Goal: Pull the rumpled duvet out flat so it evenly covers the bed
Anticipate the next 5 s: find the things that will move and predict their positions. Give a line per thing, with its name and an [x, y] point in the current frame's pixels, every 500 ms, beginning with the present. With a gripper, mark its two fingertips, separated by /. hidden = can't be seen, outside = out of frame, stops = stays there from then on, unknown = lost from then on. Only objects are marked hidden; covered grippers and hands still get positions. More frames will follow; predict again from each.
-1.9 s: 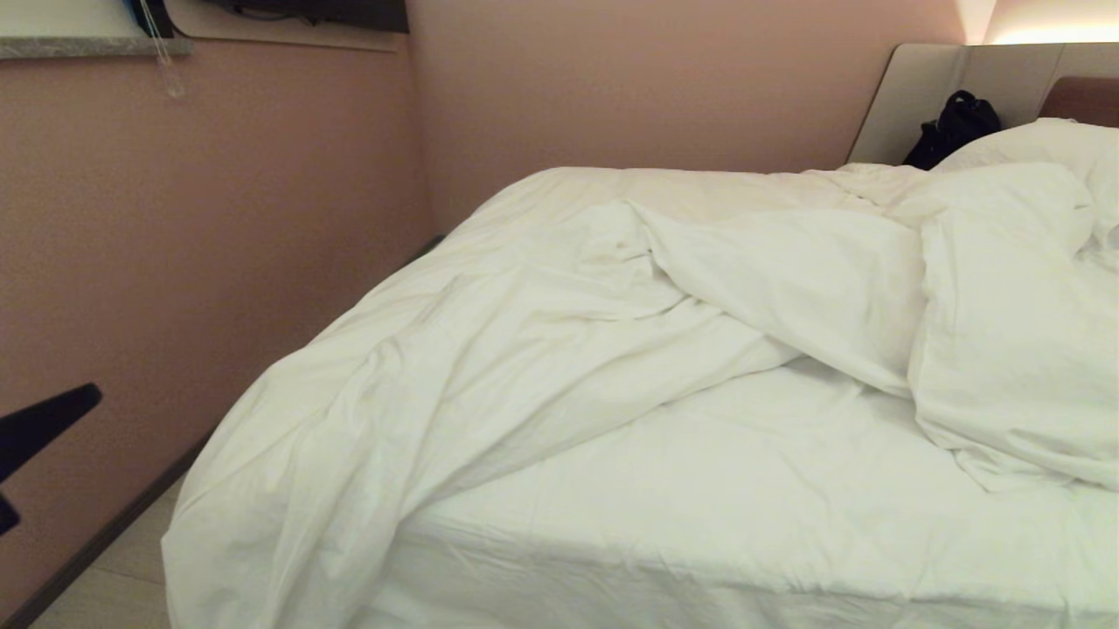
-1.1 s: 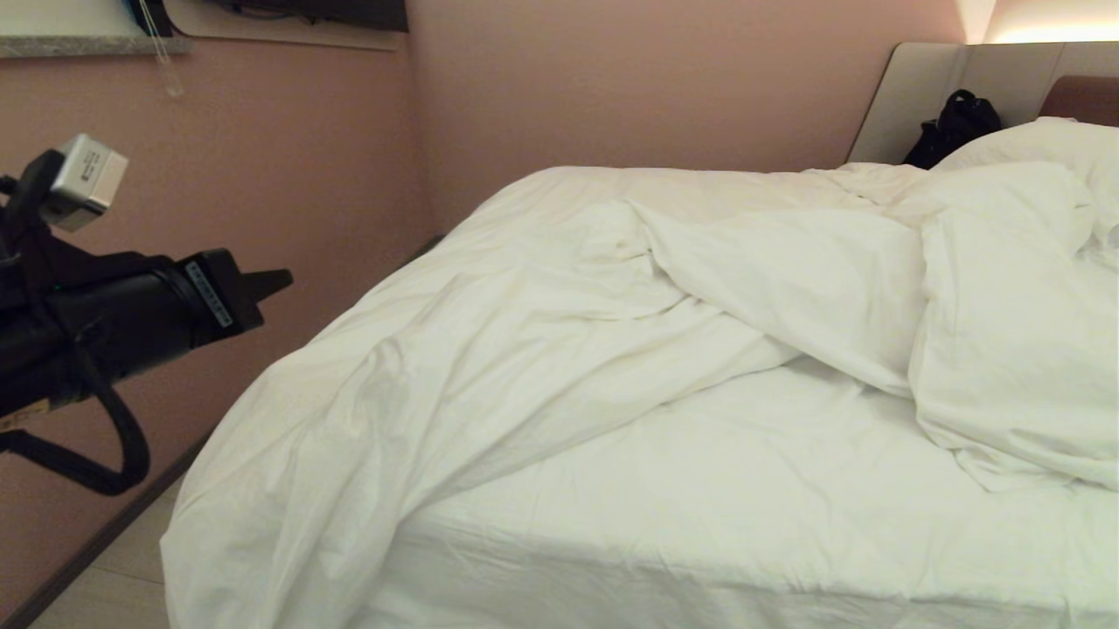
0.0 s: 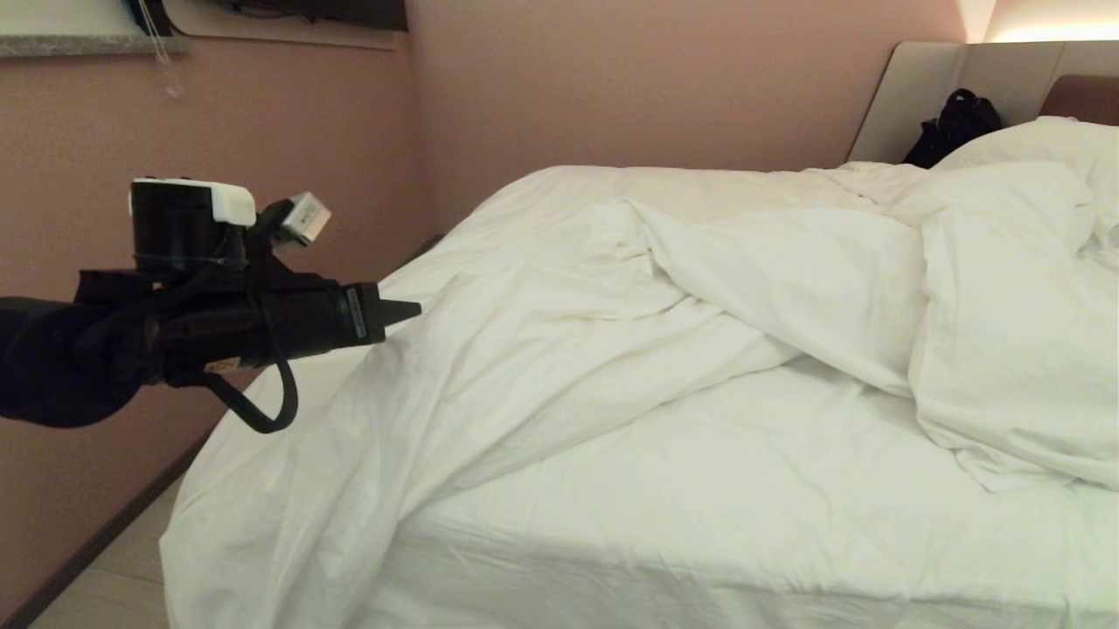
white duvet: [626, 328] [626, 328] [626, 328] [626, 328] [626, 328] [626, 328] [625, 328] [622, 329] [618, 332] [612, 335] [605, 342]
left gripper: [421, 311]/[418, 306] [438, 344]/[434, 339] [449, 363]/[422, 349] [461, 380]/[408, 356] [468, 386]/[401, 355] [465, 383]/[413, 359] [445, 371]/[426, 362] [428, 361]/[423, 356] [383, 421]/[375, 415] [308, 541]/[295, 533] outside

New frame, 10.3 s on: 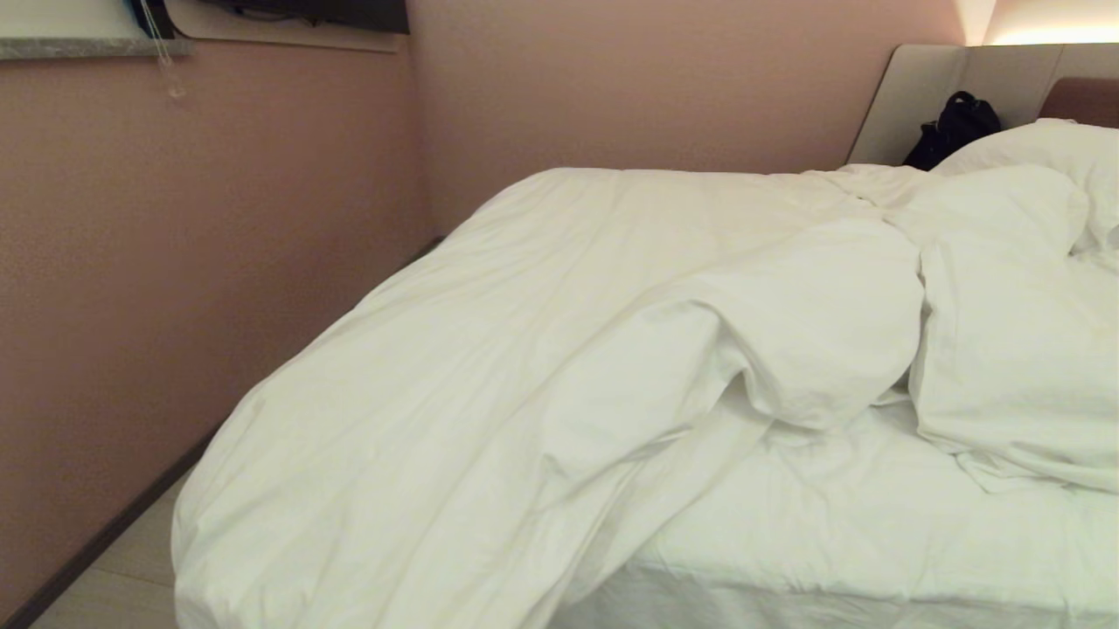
white duvet: [605, 353] [605, 353] [605, 353] [605, 353] [605, 353] [605, 353] [605, 353] [605, 353] [601, 355] [543, 351] [480, 348]

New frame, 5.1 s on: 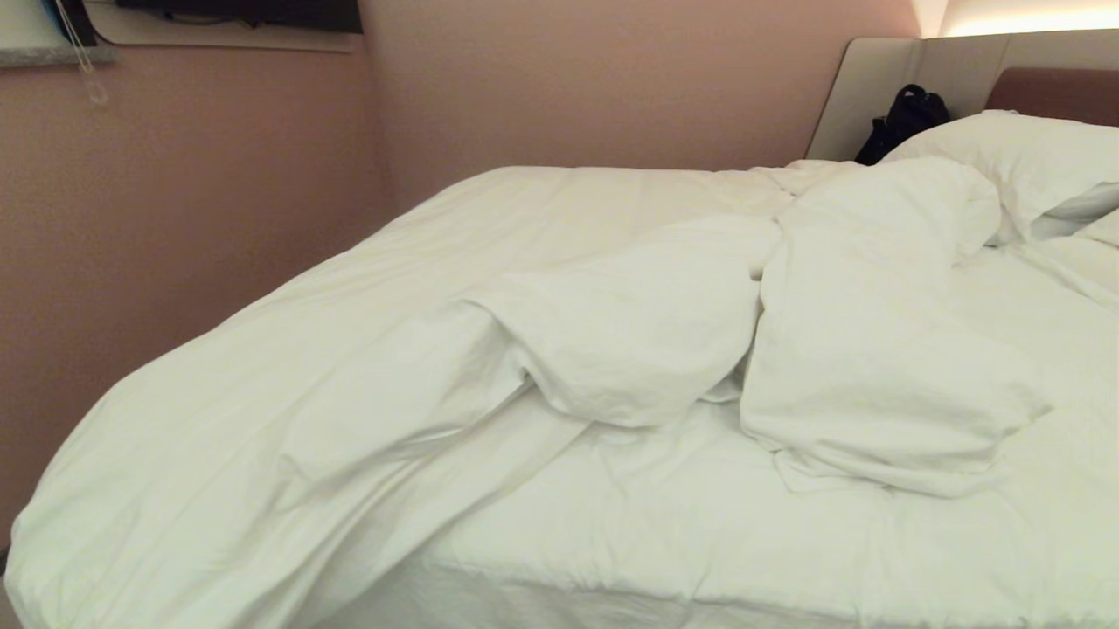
white duvet: [472, 348] [475, 342] [478, 336] [475, 330] [467, 323] [460, 316] [414, 314] [359, 314] [332, 314] stops

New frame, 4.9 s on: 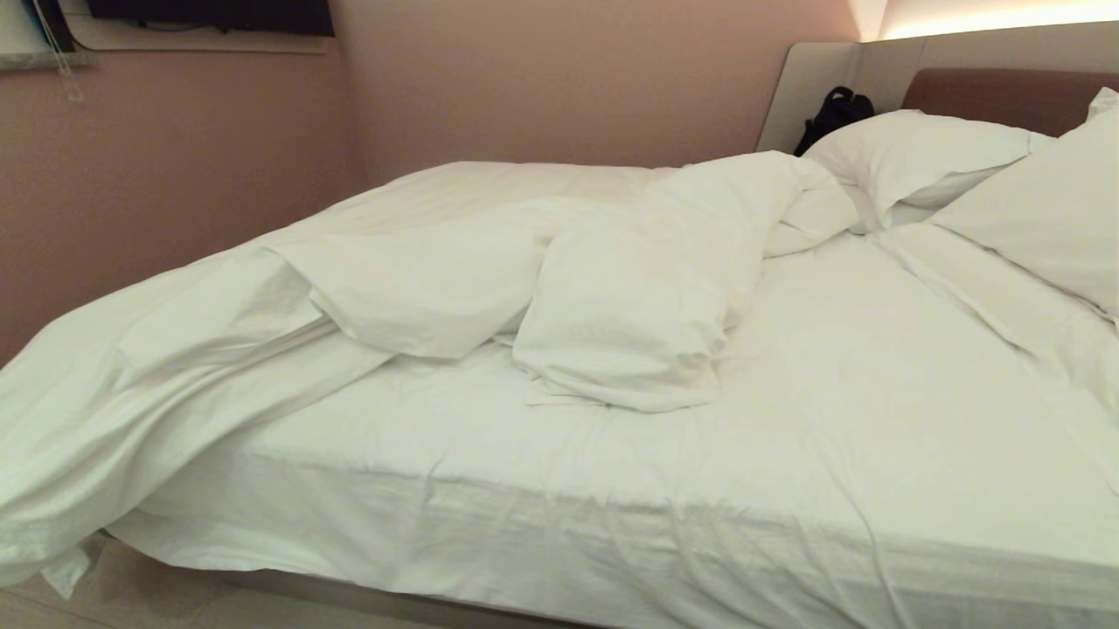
right gripper: outside outside outside outside outside [1114, 584]/[1117, 591] [959, 437]/[966, 444] [835, 334]/[840, 339] [748, 332]/[754, 335] [718, 330]/[736, 348] [701, 327]/[733, 353]

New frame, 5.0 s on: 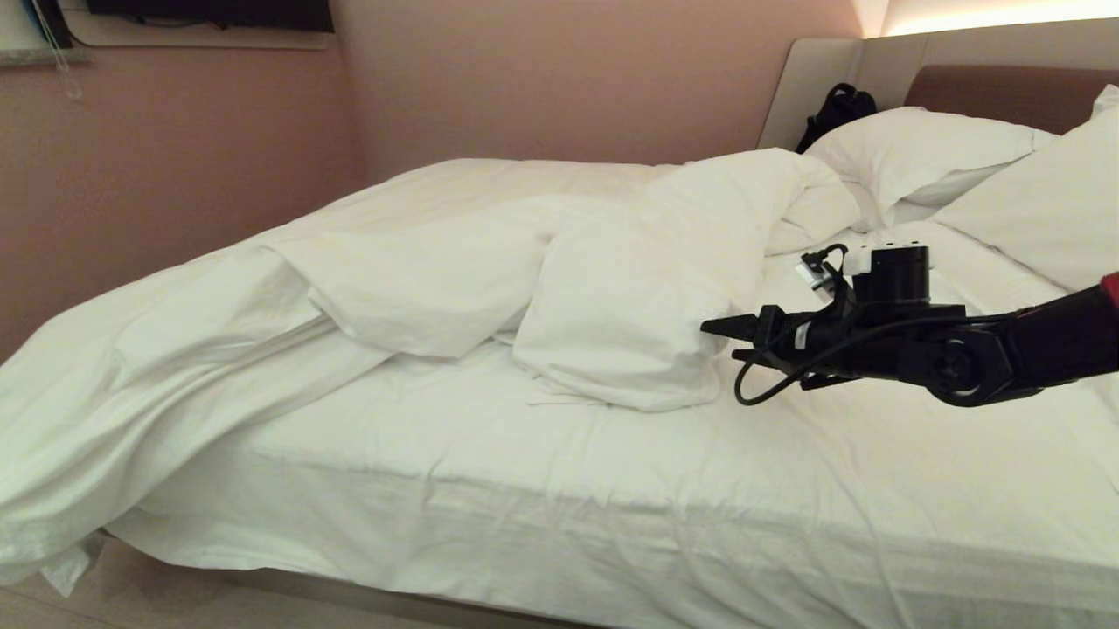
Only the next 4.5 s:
right gripper: [701, 327]/[733, 353] [677, 331]/[714, 357] [663, 335]/[703, 362] [663, 336]/[702, 362] [655, 340]/[695, 364] [647, 338]/[685, 360] [654, 339]/[676, 353] [661, 340]/[668, 346] [667, 337]/[673, 342] [673, 333]/[678, 338]

